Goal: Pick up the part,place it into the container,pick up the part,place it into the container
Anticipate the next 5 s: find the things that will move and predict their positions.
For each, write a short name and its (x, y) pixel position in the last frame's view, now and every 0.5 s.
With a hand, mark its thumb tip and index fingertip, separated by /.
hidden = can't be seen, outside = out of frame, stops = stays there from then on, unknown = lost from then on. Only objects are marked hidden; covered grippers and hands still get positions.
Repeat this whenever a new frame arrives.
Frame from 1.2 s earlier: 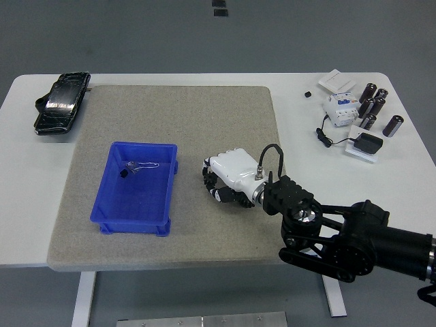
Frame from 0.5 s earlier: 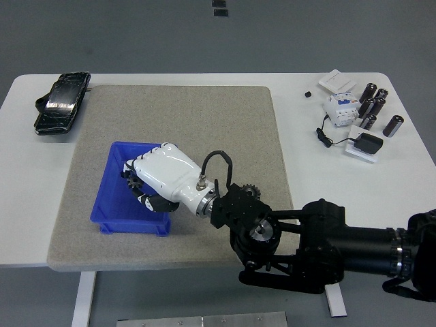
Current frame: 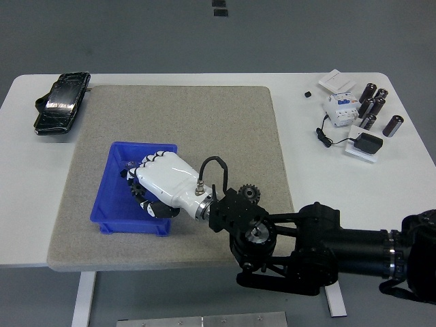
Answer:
small black gear: (138, 189) (131, 187) (138, 176) (138, 176) (138, 176) (138, 176) (138, 176) (138, 176) (138, 176) (138, 176) hidden
large black gear: (249, 196) (249, 196) (249, 196) (249, 196) (249, 196) (249, 196) (249, 196) (249, 196) (240, 188) (188, 178) (144, 182)
white five-fingered robot hand: (142, 202)/(129, 181) (138, 200)/(125, 167) (208, 158)/(208, 122) (242, 188)/(243, 150) (242, 207)/(242, 170) (236, 212)/(238, 176) (237, 208)/(238, 184) (239, 205)/(240, 189) (229, 197)/(230, 181) (179, 189)/(178, 169) (136, 193)/(129, 172)

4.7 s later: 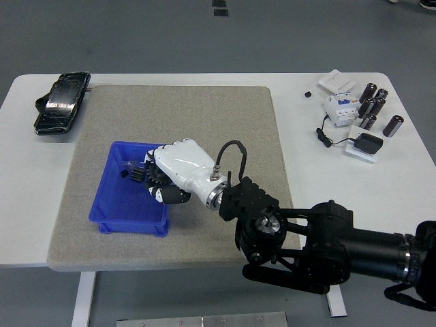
large black gear: (157, 175) (139, 184) (141, 188) (157, 202) stops
white five-fingered robot hand: (150, 187)/(146, 166) (131, 195)/(123, 174) (129, 191)/(122, 172) (136, 171)/(131, 152) (206, 126)/(205, 109) (278, 106)/(278, 90) (336, 115)/(329, 96) (354, 110)/(337, 89) (362, 105)/(345, 83) (364, 104)/(346, 82) (366, 103)/(348, 81)

